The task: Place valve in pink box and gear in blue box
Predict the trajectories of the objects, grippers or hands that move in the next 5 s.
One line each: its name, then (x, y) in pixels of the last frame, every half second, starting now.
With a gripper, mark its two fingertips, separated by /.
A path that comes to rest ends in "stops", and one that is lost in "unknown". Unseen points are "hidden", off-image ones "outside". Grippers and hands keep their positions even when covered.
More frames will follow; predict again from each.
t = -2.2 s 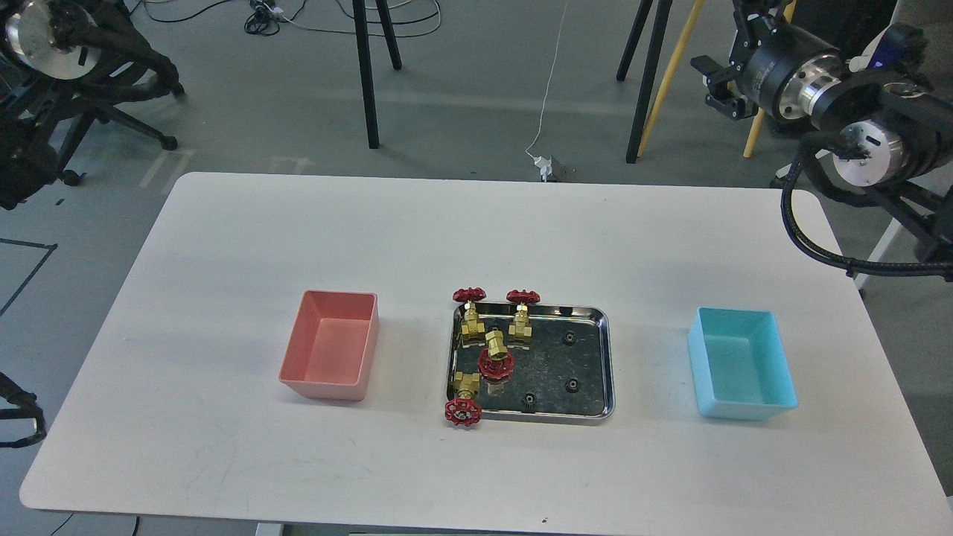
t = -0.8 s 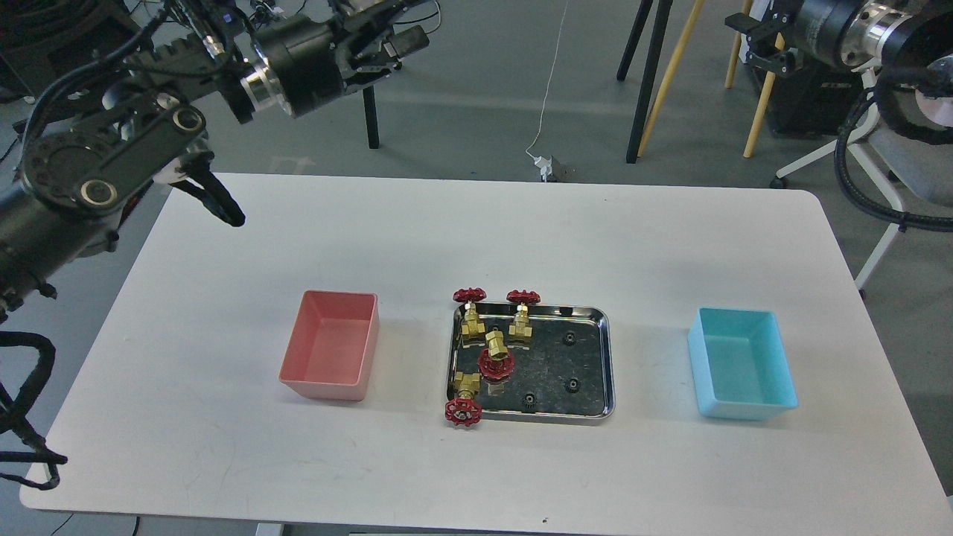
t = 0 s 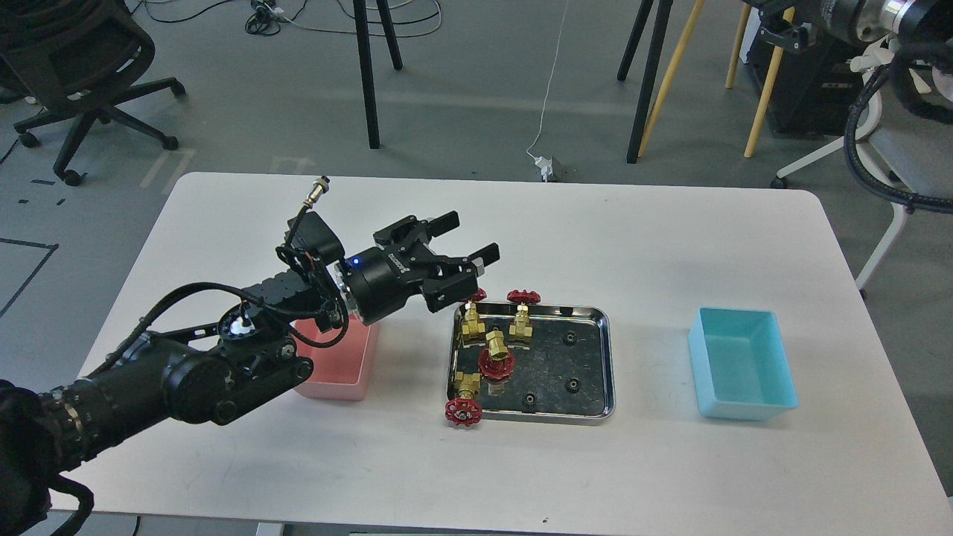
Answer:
brass valve with red handwheel: (496, 357) (496, 357) (496, 357) (496, 357) (496, 357) (497, 357) (444, 308) (368, 260) (316, 300) (338, 332) (350, 356)
robot's left gripper: (489, 248)/(452, 221) (517, 352)/(483, 313) (507, 358)/(477, 322) (506, 366)/(484, 336) (509, 359)/(490, 333) (504, 349)/(499, 342) (531, 308)/(524, 301) (368, 251)/(360, 245) (305, 295)/(297, 290) (340, 323)/(322, 312) (351, 305)/(311, 288)
robot's right gripper: outside outside outside outside outside outside outside/(744, 3) outside/(737, 9) outside/(721, 14) outside/(716, 15) outside/(712, 15)

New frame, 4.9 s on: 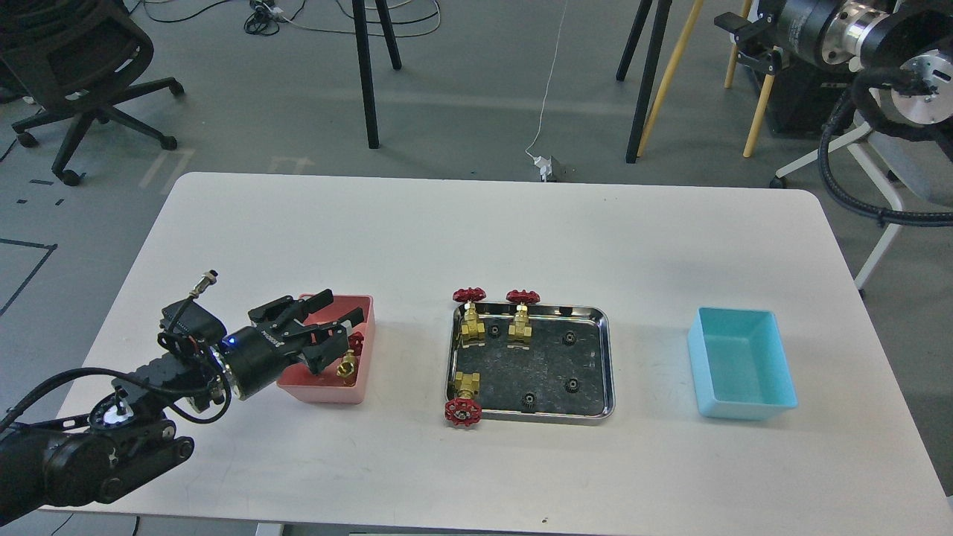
small black gear: (572, 386) (572, 386) (572, 386) (572, 386) hidden hidden hidden hidden hidden hidden (606, 325)
robot's left gripper: (354, 320)/(315, 299) (256, 78)/(234, 108) outside outside outside outside outside outside outside stops
robot's right gripper: outside/(715, 13) (625, 88)/(652, 136) (592, 312)/(635, 291) (581, 390)/(612, 348) (549, 398)/(577, 358) (561, 395)/(584, 363) (558, 400)/(577, 373) (549, 399)/(563, 377) (558, 401)/(571, 380) (562, 389)/(564, 385) (599, 310)/(602, 308)

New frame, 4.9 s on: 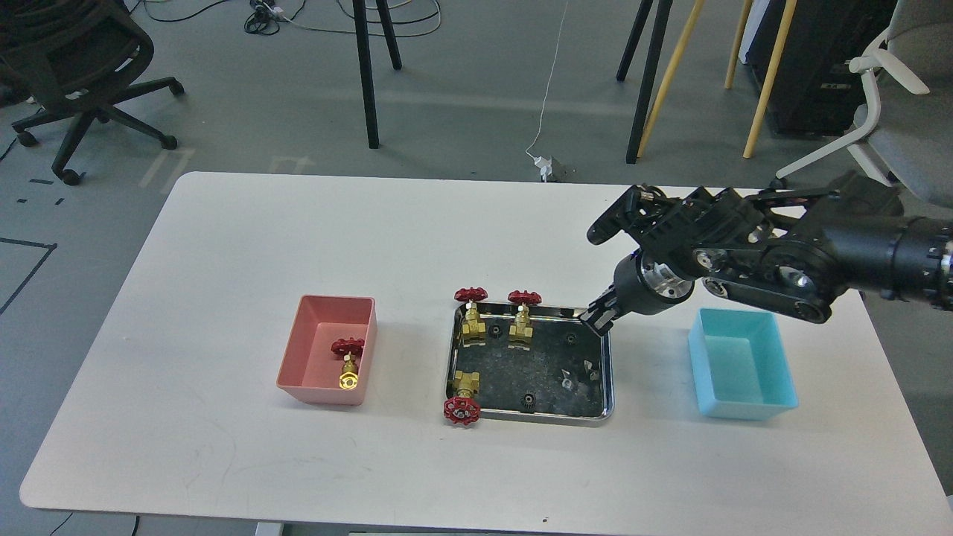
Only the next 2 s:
small black gear: (590, 323) (738, 339) (733, 375) stops
robot's right gripper: (586, 318)/(589, 315) (736, 336)/(741, 334) (726, 362)/(764, 348) (679, 188)/(720, 196) outside/(711, 27)

